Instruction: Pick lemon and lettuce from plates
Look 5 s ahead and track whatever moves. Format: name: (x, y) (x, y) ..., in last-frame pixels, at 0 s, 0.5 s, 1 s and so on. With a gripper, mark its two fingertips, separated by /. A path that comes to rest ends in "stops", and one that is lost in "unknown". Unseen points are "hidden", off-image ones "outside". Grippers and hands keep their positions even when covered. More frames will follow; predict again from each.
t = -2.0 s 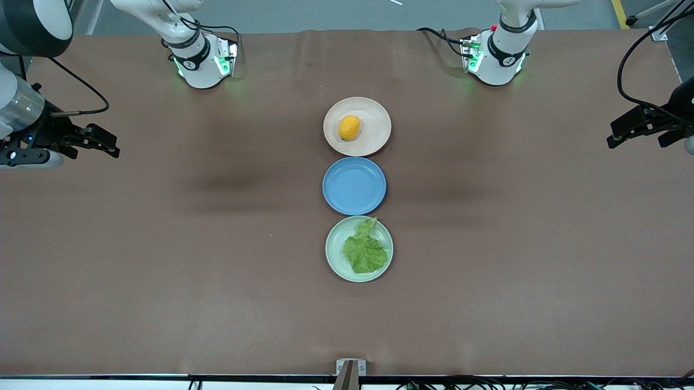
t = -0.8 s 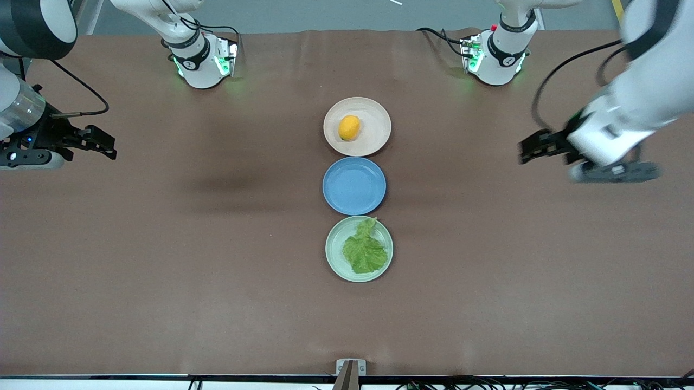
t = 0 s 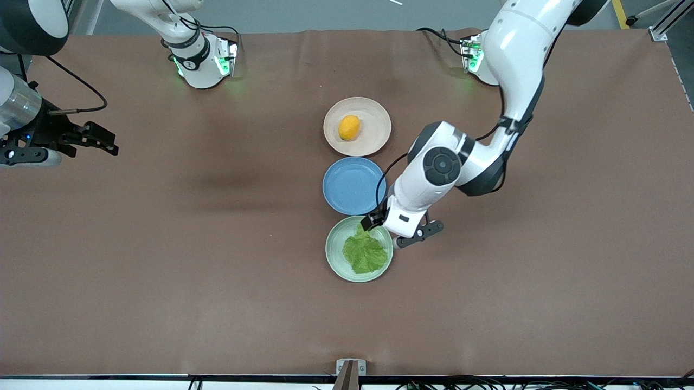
yellow lemon: (349, 128) (349, 128) (349, 128) (349, 128) (349, 128) (349, 128) (350, 129) (317, 149) (266, 178) (216, 208) (196, 219)
green lettuce leaf: (365, 248) (365, 248) (365, 248) (365, 248) (364, 249) (361, 251) (416, 245) (448, 237) (468, 230) (487, 222) (495, 220)
robot's left gripper: (368, 228)/(395, 217) (362, 253)/(385, 238) (362, 255)/(383, 240) (366, 253)/(377, 245) (370, 250)/(371, 249) (364, 251)/(365, 250) (413, 250)/(414, 249) (484, 234)/(485, 233) (497, 225)/(497, 224) (504, 223)/(504, 222) (504, 222)/(506, 217)
robot's right gripper: (77, 153)/(115, 152) (95, 172)/(131, 170) (181, 146)/(214, 156) (283, 115)/(311, 128) (324, 111)/(350, 119) (334, 120)/(358, 128) (339, 124)/(361, 132) (341, 131)/(356, 137) (284, 162)/(303, 166) (197, 207)/(216, 208) (188, 221)/(206, 219)

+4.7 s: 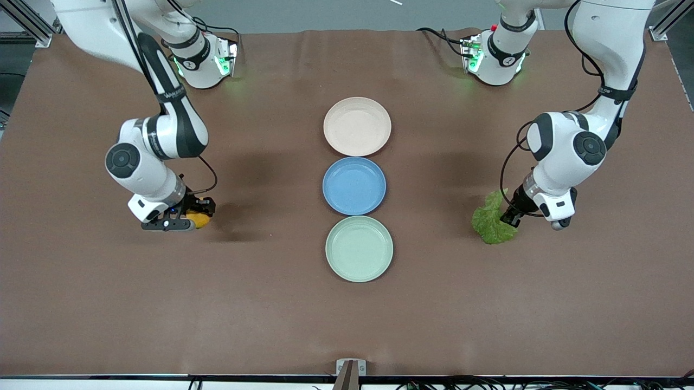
robot's left gripper: (504, 221)/(504, 220) (504, 227)/(510, 216) (505, 222)/(527, 209) (545, 184)/(577, 181) (595, 149)/(637, 149) (606, 153)/(653, 154) (604, 149)/(650, 150) (605, 149)/(651, 150) (605, 151)/(652, 151) stops
robot's right gripper: (190, 215)/(209, 214) (186, 221)/(204, 219) (177, 224)/(205, 222) (137, 221)/(170, 218) (102, 219)/(138, 218) (89, 223)/(128, 221) (90, 218)/(129, 216) (77, 198)/(115, 197) (67, 169)/(106, 168) (69, 169)/(107, 167) (64, 160)/(105, 158)

